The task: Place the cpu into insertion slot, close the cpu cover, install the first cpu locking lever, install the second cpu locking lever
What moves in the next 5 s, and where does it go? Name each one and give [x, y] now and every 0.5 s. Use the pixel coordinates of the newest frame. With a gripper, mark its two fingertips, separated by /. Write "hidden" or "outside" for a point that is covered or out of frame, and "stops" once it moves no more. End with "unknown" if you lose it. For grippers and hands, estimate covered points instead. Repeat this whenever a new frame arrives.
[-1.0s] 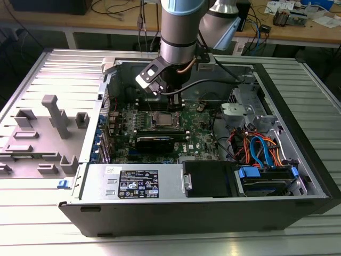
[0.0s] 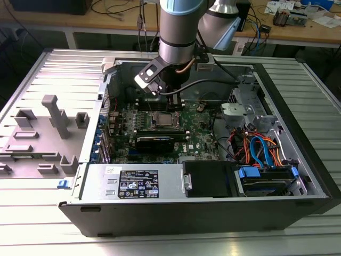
metal CPU locking lever: [176, 118] [176, 118] [175, 118] [174, 118] [172, 119] [170, 120] [168, 122] [167, 123] stops
gripper: [170, 111]/[170, 111] [170, 111]/[170, 111] [170, 111]/[170, 111] [169, 111]/[169, 111] [164, 112]/[164, 112] [161, 114]/[161, 114] [158, 115]/[158, 115] [157, 117]/[157, 117] stops

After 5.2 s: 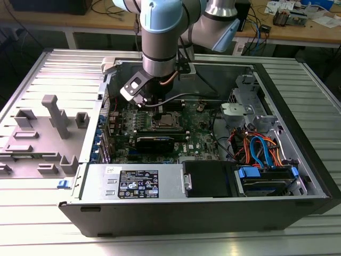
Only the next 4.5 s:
gripper: [157, 118]/[157, 118] [161, 118]/[161, 118] [165, 118]/[165, 118] [165, 118]/[165, 118] [165, 118]/[165, 118] [165, 117]/[165, 117] [166, 115]/[166, 115] [165, 113]/[165, 113] [165, 111]/[165, 111] [165, 109]/[165, 109]

